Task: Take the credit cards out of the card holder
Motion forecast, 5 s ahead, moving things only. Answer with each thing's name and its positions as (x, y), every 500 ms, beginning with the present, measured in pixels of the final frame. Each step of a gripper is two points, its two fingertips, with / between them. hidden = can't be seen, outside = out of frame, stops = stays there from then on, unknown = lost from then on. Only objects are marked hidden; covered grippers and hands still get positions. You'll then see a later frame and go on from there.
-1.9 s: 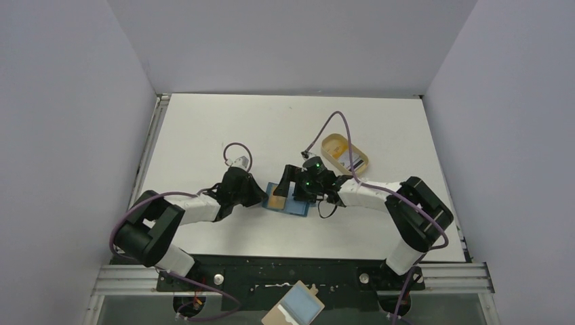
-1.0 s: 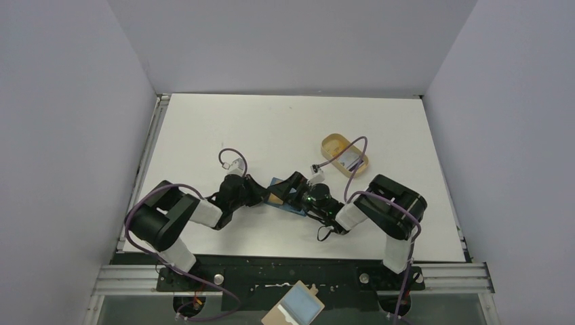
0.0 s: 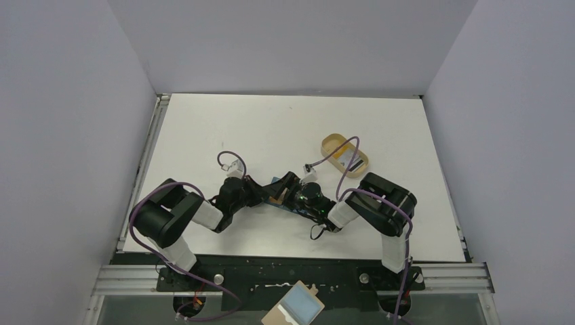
orange credit card: (279, 194) (280, 194) (284, 195) (291, 196) (296, 196) (301, 198) (305, 200) (318, 193) (336, 174) (340, 156) (340, 141)
robot's right gripper: (262, 189)/(271, 196) (262, 190)/(273, 197) (265, 193)/(276, 199) (274, 195)/(284, 202) (285, 200)/(290, 204) (294, 205)/(295, 206) (298, 207)/(298, 207) (312, 207)/(312, 207) (328, 186)/(328, 186) (336, 158)/(336, 158) (330, 142)/(330, 142)

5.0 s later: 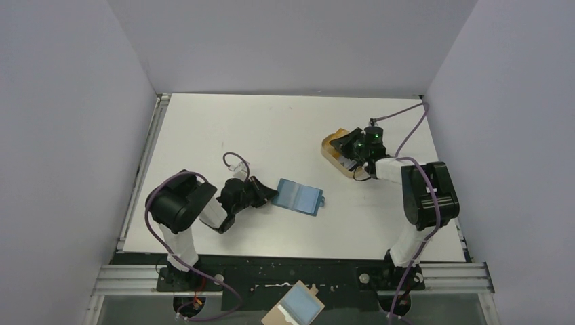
blue card holder: (297, 197) (297, 197) (297, 197) (297, 197) (297, 197) (297, 197) (293, 202) (291, 207) (289, 211) stops
robot's left gripper: (277, 193)/(277, 193) (277, 192)/(277, 192) (277, 192)/(277, 192) (277, 192)/(277, 192) (277, 192)/(277, 192) (276, 193)/(276, 193) (273, 197)/(273, 197) (270, 202)/(270, 202) stops
robot's right gripper: (330, 142)/(330, 142) (329, 143)/(329, 143) (328, 143)/(328, 143) (328, 142)/(329, 144) (328, 139)/(334, 148) (335, 129)/(343, 139) (304, 157)/(326, 158) (287, 182)/(309, 176) (276, 188)/(297, 180) (277, 194)/(298, 187) (286, 191)/(308, 186)

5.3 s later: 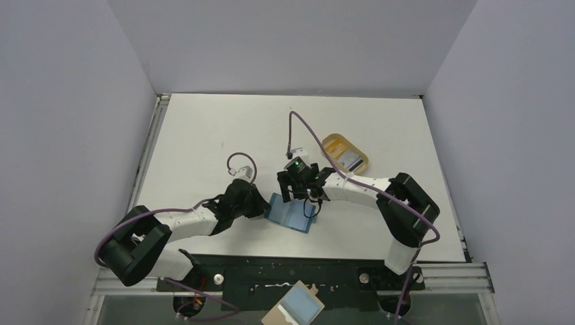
blue card holder: (291, 213) (291, 213) (290, 214) (288, 215) (287, 215) (287, 212) (286, 210) (283, 211) stops
robot's right gripper: (286, 196)/(307, 191) (272, 196)/(293, 189) (270, 202)/(290, 194) (270, 207)/(291, 197) (279, 213)/(299, 202) (299, 213)/(320, 202) (306, 206)/(329, 196) (281, 200)/(303, 189) (269, 194)/(289, 183) (265, 194)/(286, 183) (264, 203)/(285, 192)

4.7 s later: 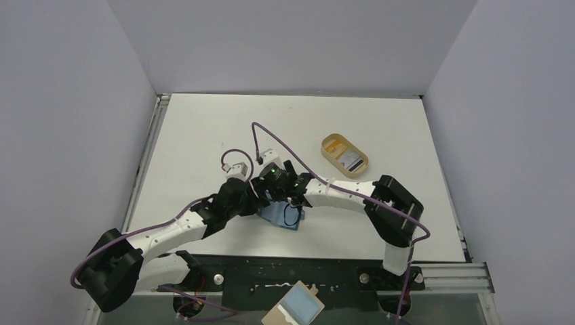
blue card holder: (280, 212) (278, 213) (277, 212) (274, 207) (269, 200) (269, 200) (273, 208) (277, 209) (280, 208) stops
robot's left gripper: (261, 202)/(261, 202) (258, 205)/(258, 205) (257, 205)/(257, 205) (259, 193)/(259, 193) (255, 188)/(255, 188) (255, 188)/(255, 188) (256, 199)/(256, 199) (257, 203)/(257, 203) stops
robot's right gripper: (263, 197)/(284, 186) (264, 205)/(285, 194) (266, 207)/(287, 196) (296, 220)/(317, 207) (303, 215)/(326, 204) (298, 212)/(322, 201) (294, 202)/(318, 192) (284, 194)/(306, 185) (270, 193)/(290, 185) (260, 196)/(277, 192) (263, 200)/(276, 200)

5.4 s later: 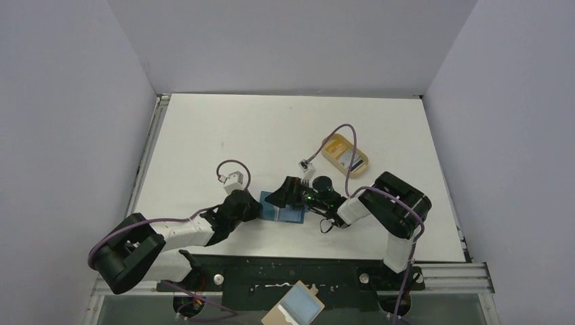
robot's left gripper: (260, 205)/(260, 205) (260, 205)/(260, 205) (261, 205)/(261, 205) (267, 200)/(267, 200) (269, 199)/(269, 199) (268, 199)/(268, 199) (268, 200)/(268, 200) (268, 200)/(268, 200) (269, 200)/(269, 200) (268, 201)/(268, 201) (272, 204)/(272, 204)
robot's right gripper: (266, 199)/(279, 199) (268, 198)/(285, 197) (267, 198)/(286, 197) (266, 199)/(285, 198) (264, 203)/(281, 203) (263, 203)/(281, 203) (260, 203)/(278, 203) (259, 202)/(277, 202) (267, 200)/(283, 200) (276, 195)/(293, 197) (282, 193)/(299, 197)

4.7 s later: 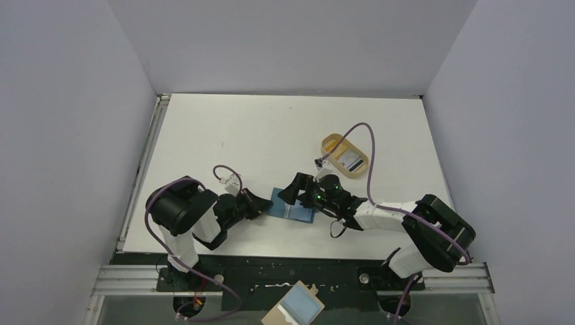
robot's right gripper: (279, 194)/(296, 197) (283, 191)/(300, 195) (283, 187)/(299, 191) (276, 188)/(290, 192) (272, 190)/(283, 192) (271, 191)/(281, 195) (272, 192)/(283, 196) (271, 196)/(281, 198) (268, 200)/(278, 201) (278, 199)/(294, 201) (275, 196)/(290, 198)

